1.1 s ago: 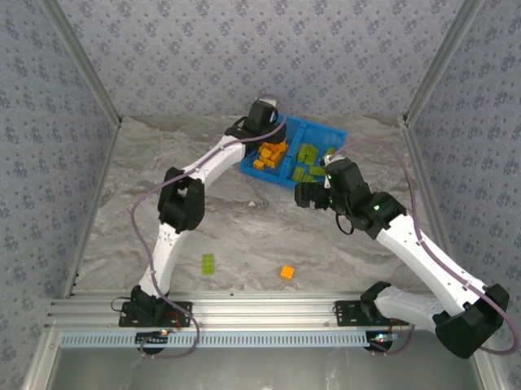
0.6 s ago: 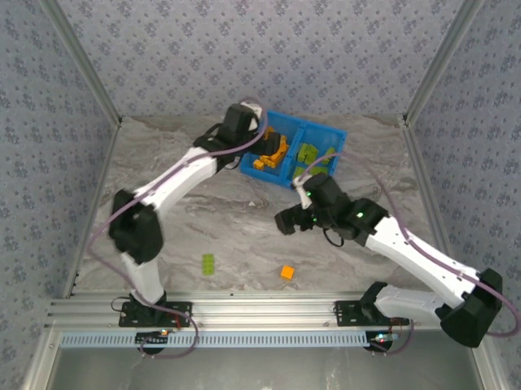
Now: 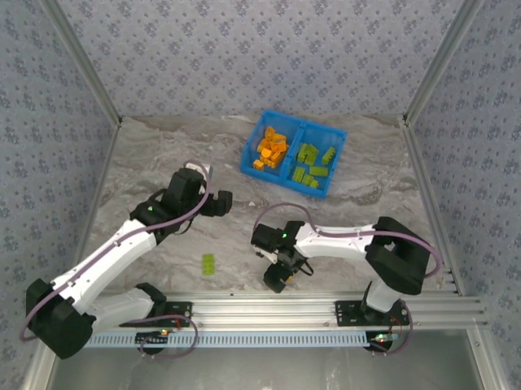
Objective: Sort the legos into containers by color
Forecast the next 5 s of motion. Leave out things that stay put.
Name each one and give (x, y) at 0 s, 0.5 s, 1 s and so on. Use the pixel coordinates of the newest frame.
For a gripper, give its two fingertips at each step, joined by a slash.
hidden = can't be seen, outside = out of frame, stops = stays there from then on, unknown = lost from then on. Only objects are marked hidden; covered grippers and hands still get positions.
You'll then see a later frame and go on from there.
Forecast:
small orange lego brick: (287, 275) hidden hidden (275, 139) (276, 139) (278, 138) (278, 138) (278, 138) hidden hidden hidden
long green lego brick: (208, 264) (208, 264) (208, 264) (208, 264) (208, 264) (208, 264) (211, 264) (239, 218) hidden (317, 164) (318, 165)
robot's left gripper: (196, 192)/(226, 195) (193, 196)/(222, 198) (189, 200)/(219, 201) (188, 213)/(217, 212) (191, 240)/(220, 236) (198, 260)/(221, 258) (207, 262)/(214, 260) (248, 192)/(255, 191) (302, 140)/(308, 141) (305, 144)/(327, 150) (254, 144)/(283, 158)
robot's right gripper: (277, 284)/(293, 264) (280, 273)/(285, 268) (262, 137)/(271, 135) (272, 135)/(280, 133) (267, 123)/(288, 117) (274, 163)/(303, 155) (274, 174)/(303, 166) (290, 164)/(322, 158) (318, 181)/(352, 177) (328, 186)/(363, 185) (359, 192)/(389, 202)

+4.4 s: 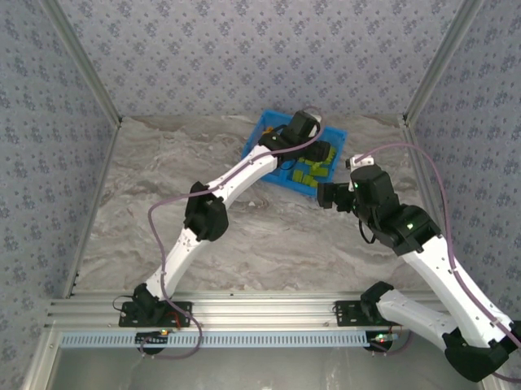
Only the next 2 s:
robot's left gripper: (305, 145)/(324, 150) (271, 141)/(299, 154) (181, 185)/(210, 193) (138, 207)/(169, 204) (148, 194)/(176, 191)
robot's right gripper: (325, 185)/(359, 184) (355, 191)/(386, 201) (356, 190)/(383, 194) (351, 188)/(379, 191) (347, 187)/(375, 189)

